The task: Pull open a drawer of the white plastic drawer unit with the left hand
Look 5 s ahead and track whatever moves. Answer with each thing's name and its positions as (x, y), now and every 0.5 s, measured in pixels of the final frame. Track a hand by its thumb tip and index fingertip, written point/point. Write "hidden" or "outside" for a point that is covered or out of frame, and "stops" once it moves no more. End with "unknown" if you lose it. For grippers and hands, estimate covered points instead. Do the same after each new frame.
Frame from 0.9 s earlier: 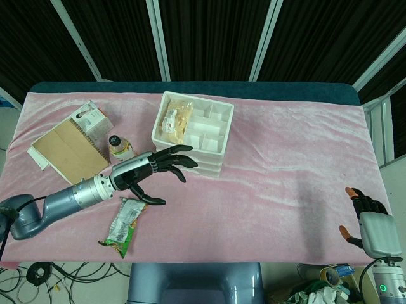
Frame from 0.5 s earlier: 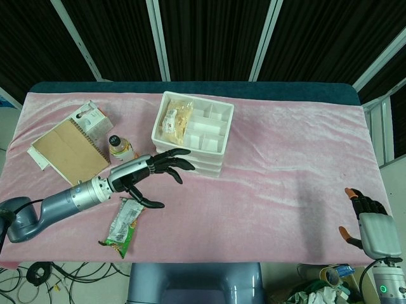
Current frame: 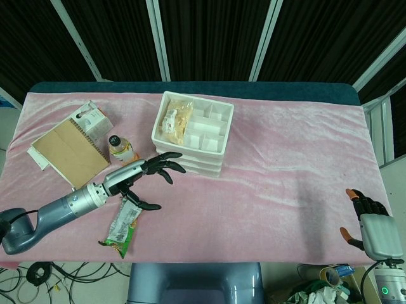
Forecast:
clear plastic drawer: (192, 140) (192, 140) (192, 140) (192, 140) (192, 140) (192, 140) (193, 140) (193, 142) (192, 146) (191, 150) (190, 158)
left robot hand: (161, 207)/(182, 155) (157, 206)/(176, 158) (152, 202)/(162, 166) (158, 199)/(177, 165) (170, 194)/(190, 161) (176, 191)/(196, 159) (180, 192)/(199, 159) (181, 195)/(201, 162) (178, 200)/(199, 168) (175, 206)/(199, 173) (171, 214)/(197, 182)

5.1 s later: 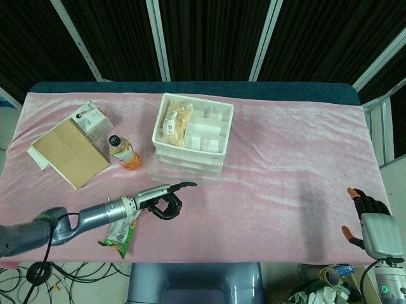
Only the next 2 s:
left robot hand: (171, 216)/(197, 184) (168, 226)/(196, 195) (158, 227)/(180, 197) (100, 221)/(116, 184) (37, 217)/(32, 175)

